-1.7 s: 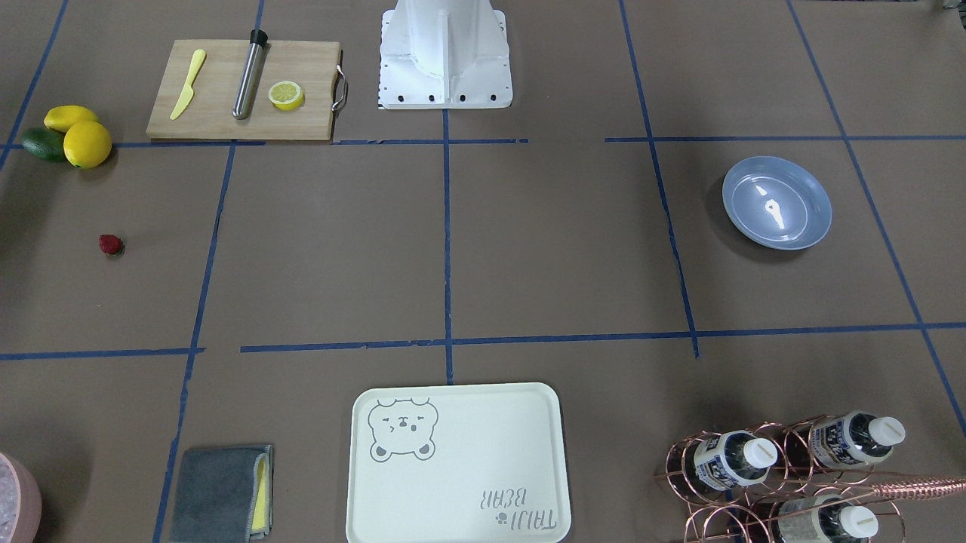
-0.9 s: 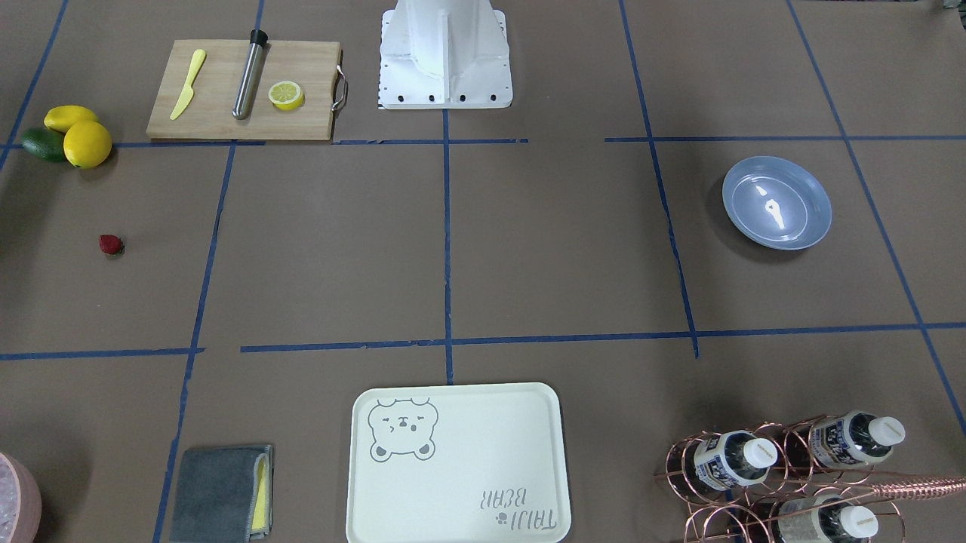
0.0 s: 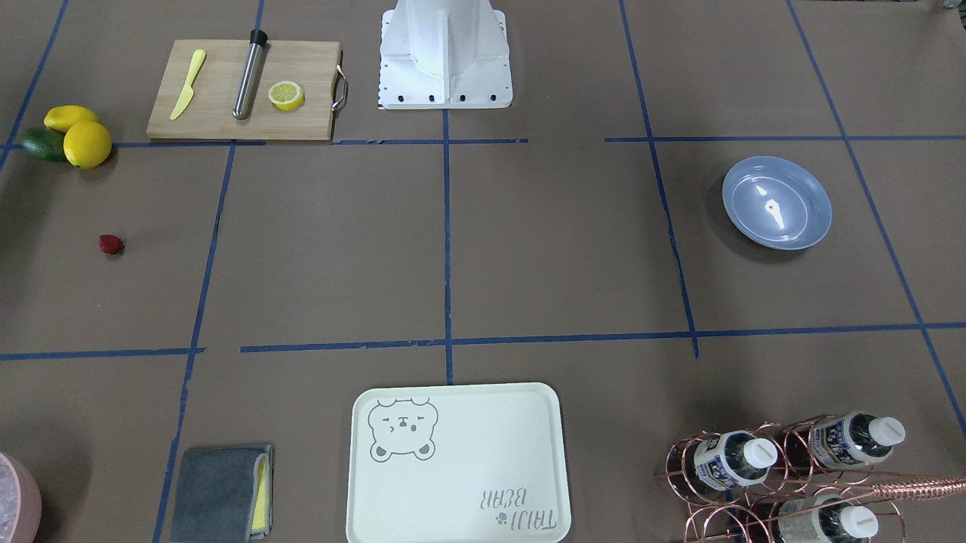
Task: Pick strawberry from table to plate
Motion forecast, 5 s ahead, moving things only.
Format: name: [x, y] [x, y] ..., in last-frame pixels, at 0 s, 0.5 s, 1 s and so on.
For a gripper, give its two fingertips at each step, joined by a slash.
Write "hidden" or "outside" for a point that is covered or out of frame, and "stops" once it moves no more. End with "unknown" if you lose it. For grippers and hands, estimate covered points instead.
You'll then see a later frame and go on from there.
blue plate: [776, 202] [776, 202] [776, 202] [775, 203] [773, 203] [771, 204] [768, 205] [766, 205] [712, 222] [652, 240] [545, 238]
robot's left gripper: outside [927, 234]/[874, 205] [847, 232]/[820, 221] [826, 231]/[802, 223] [824, 223]/[801, 215] [830, 223]/[806, 213] [828, 226]/[804, 216] [813, 223]/[810, 222] [785, 225]/[783, 224] [717, 255]/[715, 254] [572, 260]/[569, 259]

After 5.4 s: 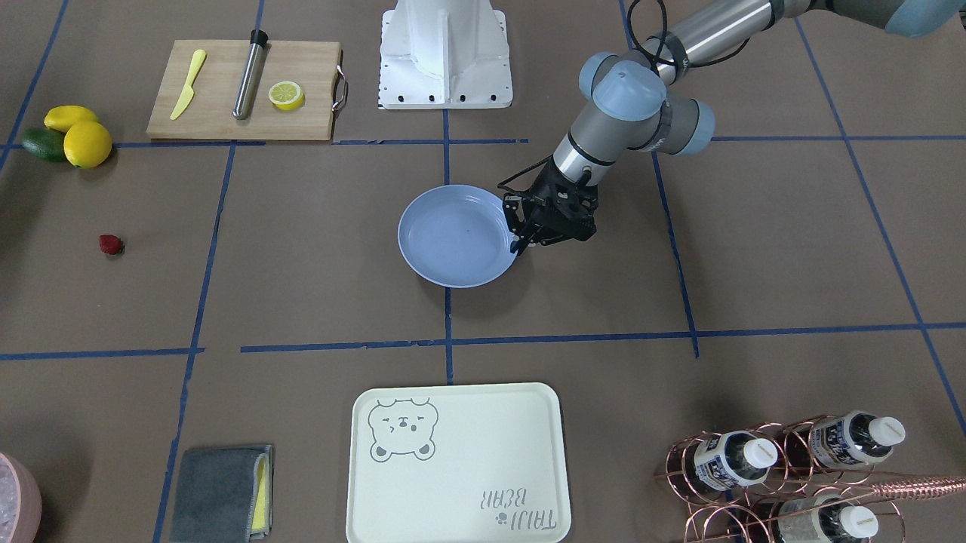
robot's left gripper: [516, 251]/[514, 250] [503, 244]/[501, 243] [499, 245]/[497, 244] [521, 252]/[490, 238] [658, 283]/[604, 256] [946, 293]/[871, 272] outside outside stops
robot's right gripper: outside outside outside outside outside outside outside [59, 210]/outside [92, 213]/[33, 221] [110, 231]/[53, 238] [129, 239]/[76, 246]

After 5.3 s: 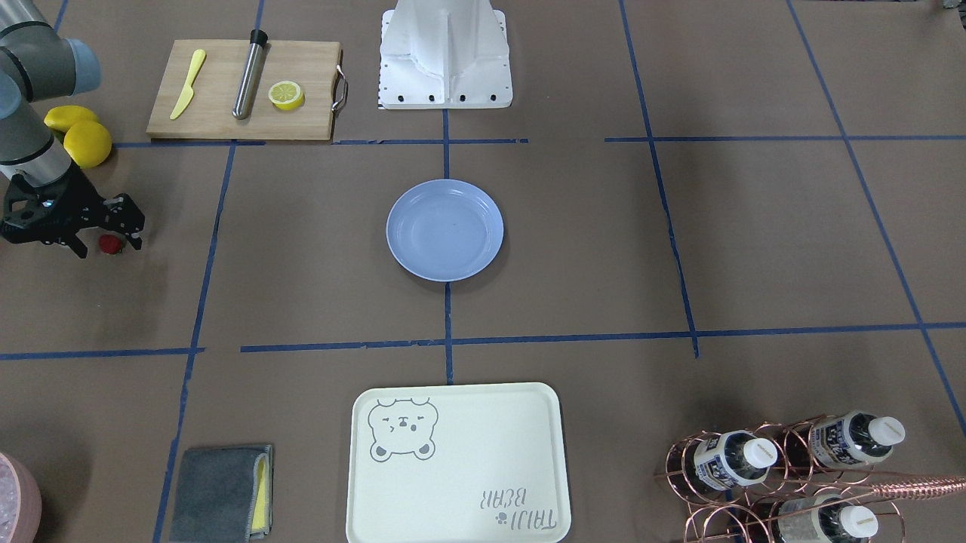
red strawberry: [110, 244] [111, 243] [111, 242] [112, 241] [206, 234] [313, 226] [391, 223] [411, 230] [431, 237] [446, 242] [445, 239]
robot's right gripper: [137, 246]/[85, 254] [135, 247]/[84, 254] [129, 247]/[86, 253] [125, 248]/[106, 251] [176, 234]/[156, 238] [313, 221]/[293, 223] [426, 239]/[407, 238] [465, 261]/[447, 259] [457, 258]/[440, 256] [453, 250]/[436, 248] [450, 245]/[433, 243]

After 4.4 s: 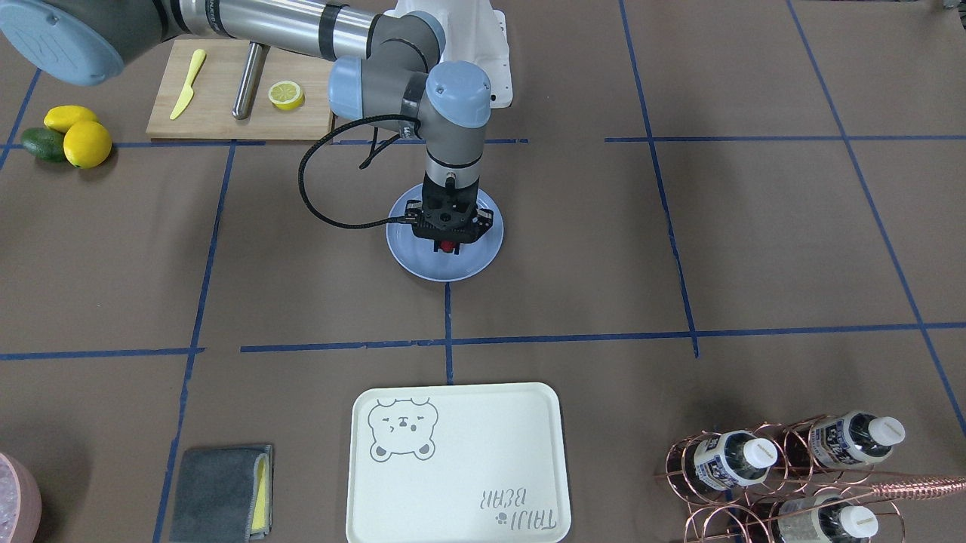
robot's right gripper: [454, 253]/[436, 251] [450, 246]/[433, 244] [467, 237]/[422, 233] [396, 248]/[334, 248] [136, 302]/[52, 314] outside outside outside outside stops

